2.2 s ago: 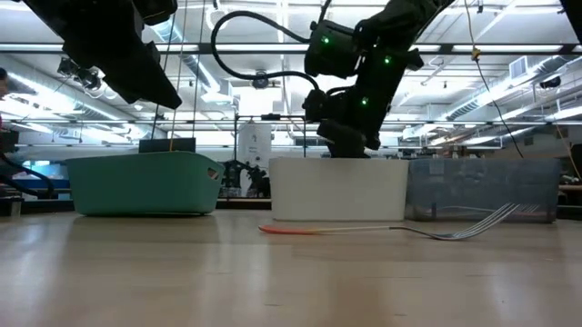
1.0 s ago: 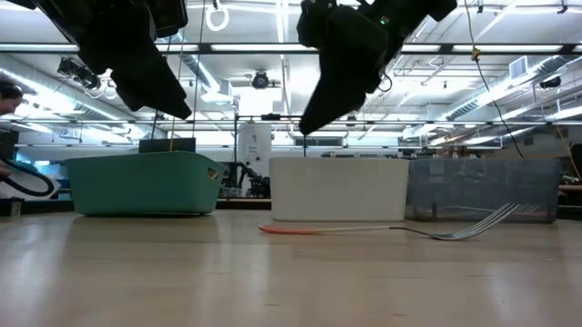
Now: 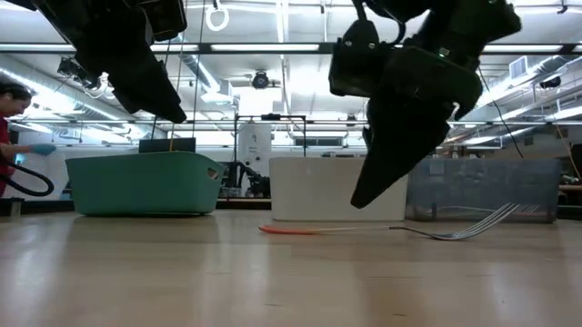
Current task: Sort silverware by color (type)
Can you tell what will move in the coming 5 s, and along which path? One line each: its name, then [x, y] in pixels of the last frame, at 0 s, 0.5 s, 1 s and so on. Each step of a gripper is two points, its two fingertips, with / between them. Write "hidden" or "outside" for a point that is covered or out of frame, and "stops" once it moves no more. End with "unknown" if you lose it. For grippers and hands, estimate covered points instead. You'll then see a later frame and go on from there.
metal fork with red handle: [391, 228] [391, 228] [391, 228] [392, 228] [393, 228] [393, 227] [393, 227] [393, 227] [393, 227] [402, 225] [413, 223]
robot's left gripper: [183, 120]/[179, 105] [181, 123]/[176, 108] [178, 123]/[173, 107] [175, 123]/[169, 106] [164, 123]/[155, 103] [164, 123]/[155, 103] [163, 124]/[154, 104] [160, 127]/[151, 108] [158, 128]/[149, 110] [153, 130]/[143, 110] [152, 130]/[143, 111]
robot's right gripper: [356, 204]/[356, 205] [392, 229]/[385, 225] [409, 240]/[399, 233] [414, 241]/[404, 234] [415, 239]/[415, 238] [423, 222]/[423, 222] [407, 203]/[407, 202] [389, 210]/[384, 208] [380, 240]/[376, 235] [384, 250]/[383, 250] [389, 228]/[388, 228]

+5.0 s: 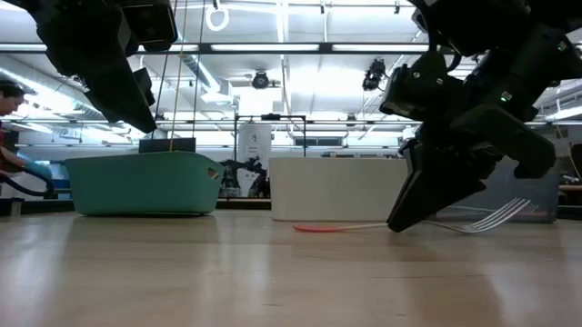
metal fork with red handle: [413, 223] [417, 193] [421, 163] [433, 127] [451, 137] [471, 154] [491, 170] [492, 189] [492, 203] stops
robot's left gripper: [152, 130]/[143, 111] [151, 131]/[142, 112] [144, 137]/[133, 119] [143, 137]/[133, 120] [143, 138]/[133, 120] [143, 137]/[133, 120] [143, 137]/[133, 120] [143, 137]/[133, 119] [145, 137]/[135, 120] [142, 134]/[130, 115] [173, 66]/[159, 46]
robot's right gripper: [389, 228]/[388, 228] [383, 206]/[383, 206] [402, 172]/[401, 171] [417, 117]/[417, 117] [442, 134]/[442, 133] [455, 148]/[456, 148] [464, 165]/[464, 164] [463, 175]/[464, 174] [450, 170]/[452, 166] [410, 98]/[413, 99] [418, 62]/[421, 66]

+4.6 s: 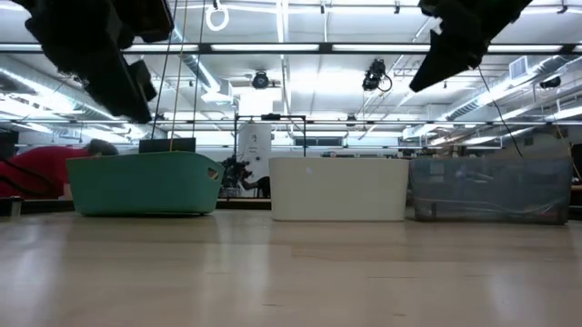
robot's left gripper: [147, 124]/[134, 104] [178, 63]/[165, 46] [186, 43]/[174, 30] [169, 51]/[161, 38] [152, 53]/[146, 41] [140, 57]/[134, 46] [144, 76]/[136, 65] [147, 71]/[138, 59] stops
robot's right gripper: [411, 89]/[414, 90] [420, 60]/[422, 64] [429, 44]/[431, 50] [430, 36]/[430, 44] [432, 37]/[432, 44] [443, 39]/[443, 46] [440, 75]/[439, 82] [439, 82]/[440, 89] stops

